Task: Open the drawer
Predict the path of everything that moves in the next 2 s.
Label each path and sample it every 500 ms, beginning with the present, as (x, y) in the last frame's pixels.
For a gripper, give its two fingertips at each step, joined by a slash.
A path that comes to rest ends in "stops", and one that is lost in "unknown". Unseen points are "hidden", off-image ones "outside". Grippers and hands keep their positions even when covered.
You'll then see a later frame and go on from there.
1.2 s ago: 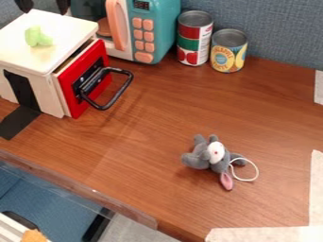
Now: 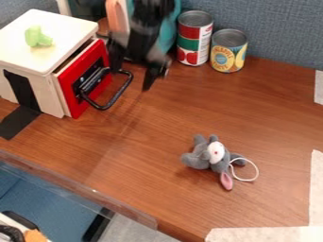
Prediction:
red-fronted wooden drawer: (65, 71) (66, 71) (68, 72) (85, 79) (101, 86)
black robot gripper: (114, 74)/(145, 91) (116, 84)/(137, 95) (117, 94)/(129, 100) (137, 104)/(145, 107) (156, 109)/(164, 113)

